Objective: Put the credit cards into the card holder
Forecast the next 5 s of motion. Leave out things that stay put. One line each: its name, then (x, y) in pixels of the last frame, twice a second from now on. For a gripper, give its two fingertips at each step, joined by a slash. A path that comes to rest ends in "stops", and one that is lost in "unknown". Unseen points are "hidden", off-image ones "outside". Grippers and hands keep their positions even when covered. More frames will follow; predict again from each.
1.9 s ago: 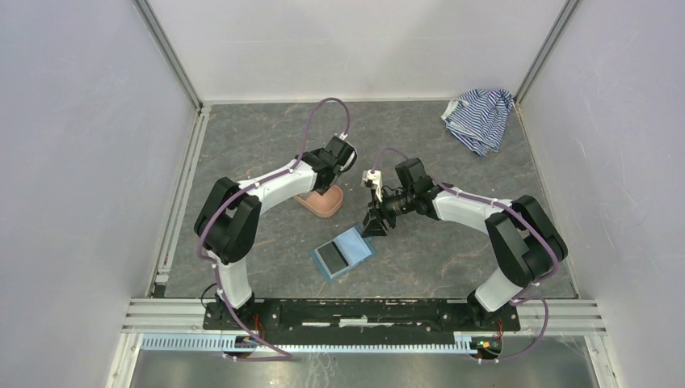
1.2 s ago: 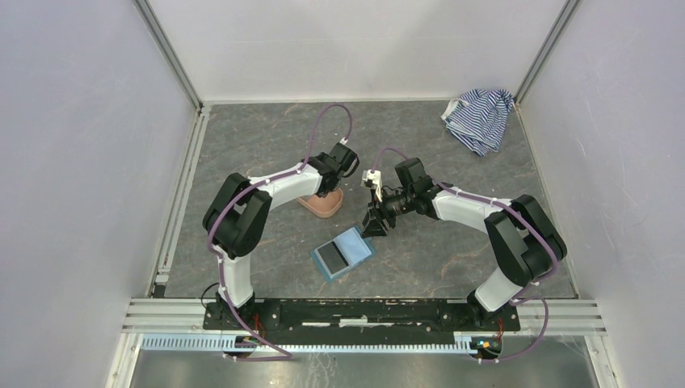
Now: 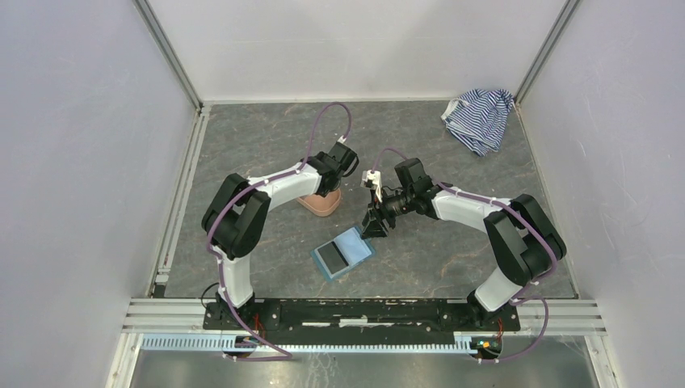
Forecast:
robot's left gripper: (300, 177)/(307, 183) (293, 170)/(314, 187) (285, 165)/(308, 177) (289, 171)/(312, 182) (285, 173)/(307, 185) (283, 170)/(303, 181) (289, 171)/(301, 178) (295, 174)/(299, 177) (300, 178)/(300, 178) stops

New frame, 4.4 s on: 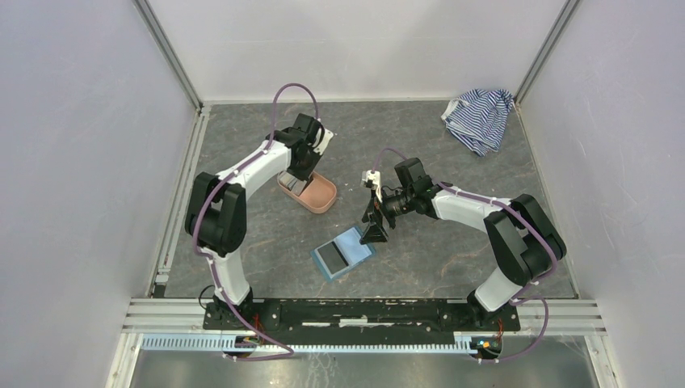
silver credit card: (301, 183) (314, 192) stops
robot's left gripper: (301, 178)/(301, 178) (300, 180)/(300, 180) (298, 177)/(308, 182) (283, 167)/(306, 180) (283, 171)/(301, 182) (286, 172)/(298, 179) (290, 174)/(296, 177) (290, 174)/(294, 177) (290, 174)/(293, 176) (297, 177)/(297, 177) (301, 178)/(301, 178)

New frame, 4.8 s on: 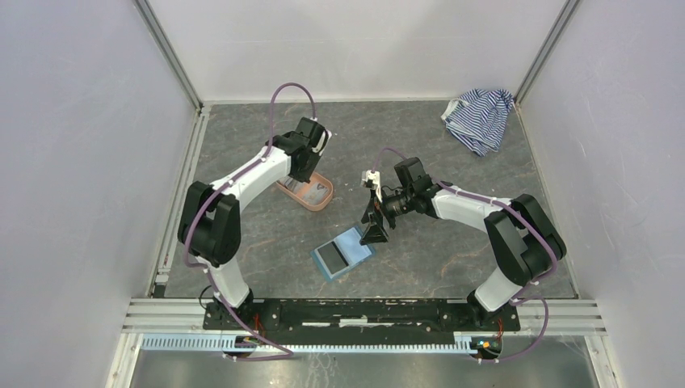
blue card holder: (344, 253) (344, 253) (344, 253) (344, 253) (344, 253) (344, 253) (344, 253) (345, 253) (357, 243) (367, 234) (370, 233)
black credit card: (303, 177) (309, 177) (327, 217) (329, 245) (331, 251) (333, 258) (332, 255) (331, 253) (335, 250) (350, 246) (359, 242)
robot's left gripper: (298, 178)/(298, 178) (310, 174)/(310, 174) (324, 217)/(324, 217) (325, 248)/(325, 248) (327, 250)/(327, 250) (327, 259)/(327, 259) (326, 256)/(326, 256) (325, 252)/(325, 252) (328, 251)/(328, 251) (349, 245)/(349, 245) (357, 240)/(357, 240)
robot's right gripper: (361, 241)/(362, 221) (361, 241)/(362, 221) (362, 238)/(364, 215) (362, 235)/(364, 212) (361, 235)/(363, 213) (363, 236)/(369, 215) (361, 238)/(369, 217) (365, 228)/(366, 226) (374, 214)/(374, 214) (391, 202)/(391, 202) (383, 203)/(400, 187)

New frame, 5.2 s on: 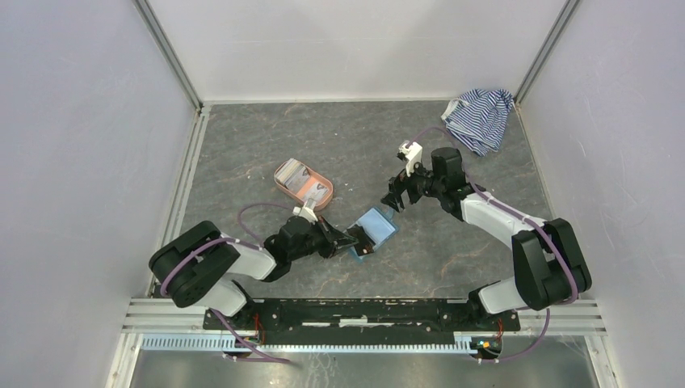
black credit card: (361, 241) (361, 242) (362, 241) (363, 239) (363, 237) (363, 237) (364, 236) (366, 233) (366, 230) stops
robot's left gripper: (357, 240)/(357, 240) (357, 241)/(357, 241) (360, 240)/(360, 240) (360, 238)/(360, 238) (360, 235)/(360, 235) (360, 236)/(360, 236) (361, 235)/(361, 235) (363, 233)/(363, 233) (365, 231)/(365, 231) (360, 228)/(360, 228) (357, 220)/(357, 220)
robot's right gripper: (383, 199)/(399, 181) (381, 202)/(396, 184) (379, 208)/(393, 190) (375, 220)/(388, 202) (378, 220)/(392, 202) (377, 221)/(391, 203) (377, 222)/(391, 204) (377, 223)/(390, 205) (377, 222)/(391, 204) (380, 214)/(393, 196) (379, 215)/(392, 197)

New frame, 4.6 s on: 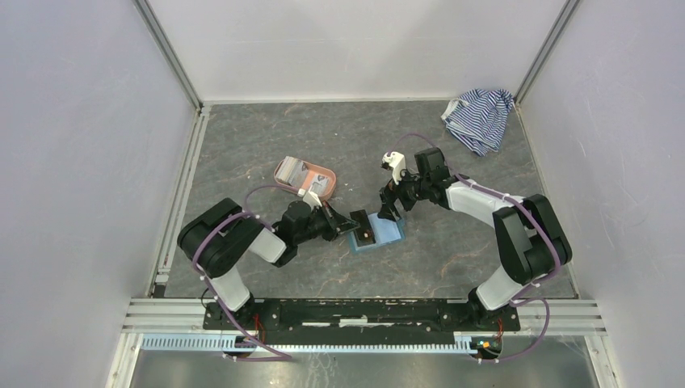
black credit card: (362, 227) (362, 226) (364, 226) (367, 228) (369, 229) (371, 230) (371, 230) stops
robot's left gripper: (359, 224)/(359, 224) (357, 221)/(357, 221) (360, 226)/(360, 226) (364, 227)/(364, 227) (366, 229)/(366, 229) (370, 229)/(370, 229) (370, 230)/(370, 230) (372, 230)/(372, 230) (377, 228)/(377, 228) stops

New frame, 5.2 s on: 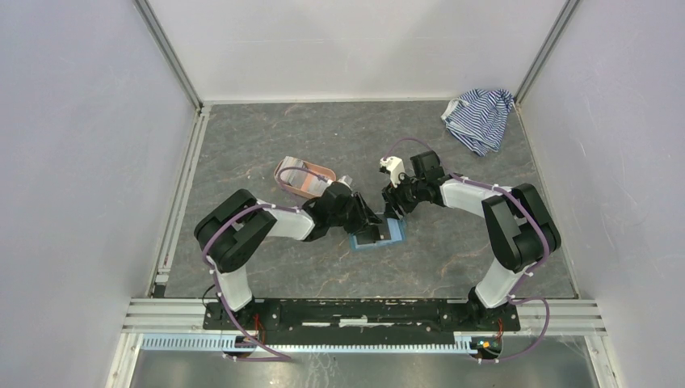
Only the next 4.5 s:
robot's left gripper: (375, 226)/(381, 222) (376, 226)/(384, 222) (376, 226)/(383, 223) (371, 226)/(380, 223) (373, 227)/(386, 224) (369, 226)/(384, 224) (369, 225)/(384, 224) (369, 227)/(385, 227) (372, 228)/(391, 228) (373, 231)/(392, 231)

